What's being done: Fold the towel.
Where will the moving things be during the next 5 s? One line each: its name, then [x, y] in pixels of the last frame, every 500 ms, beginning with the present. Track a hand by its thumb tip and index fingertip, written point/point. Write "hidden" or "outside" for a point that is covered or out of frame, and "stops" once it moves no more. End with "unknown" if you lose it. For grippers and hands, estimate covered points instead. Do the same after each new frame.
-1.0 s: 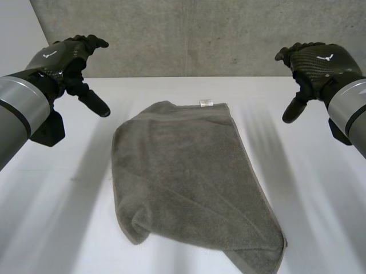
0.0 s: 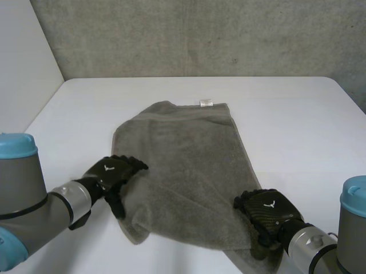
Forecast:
gray towel: [193, 179] [188, 179] [189, 63] [203, 154] [205, 170] [204, 169] [202, 167] [202, 167] [211, 162] [202, 136] [187, 104]
left robot hand: [121, 216]/[146, 168] [129, 206]/[142, 187] [139, 56]/[141, 28] [206, 192]/[220, 145] [197, 215]/[213, 163] [170, 208]/[184, 157] [143, 201]/[156, 151] [166, 215]/[184, 164] [166, 185]/[175, 159] [142, 141]/[147, 124] [112, 97]/[118, 82]
right robot hand: [257, 255]/[235, 206] [256, 222]/[245, 205] [287, 31]/[278, 11] [270, 119]/[259, 96] [251, 156]/[238, 131] [230, 180]/[217, 154] [209, 205]/[196, 177] [241, 179]/[230, 154] [271, 165]/[262, 144] [277, 134]/[269, 115] [277, 98]/[270, 81]

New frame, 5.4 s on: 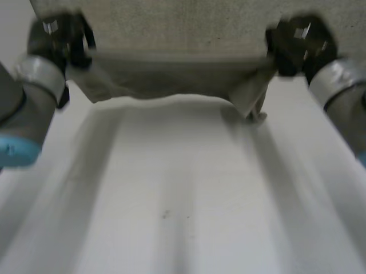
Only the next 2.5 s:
gray towel: [176, 78] [176, 103] [176, 128] [181, 141] [195, 134] [208, 127]
left robot hand: [89, 62]/[94, 49] [86, 95]/[91, 82] [83, 129]/[89, 116] [80, 147]/[86, 134] [78, 142]/[84, 129] [76, 137]/[83, 124]
right robot hand: [278, 68]/[270, 54] [270, 114]/[264, 95] [262, 160]/[258, 136] [273, 173]/[269, 148] [311, 137]/[306, 117] [349, 101]/[344, 86]

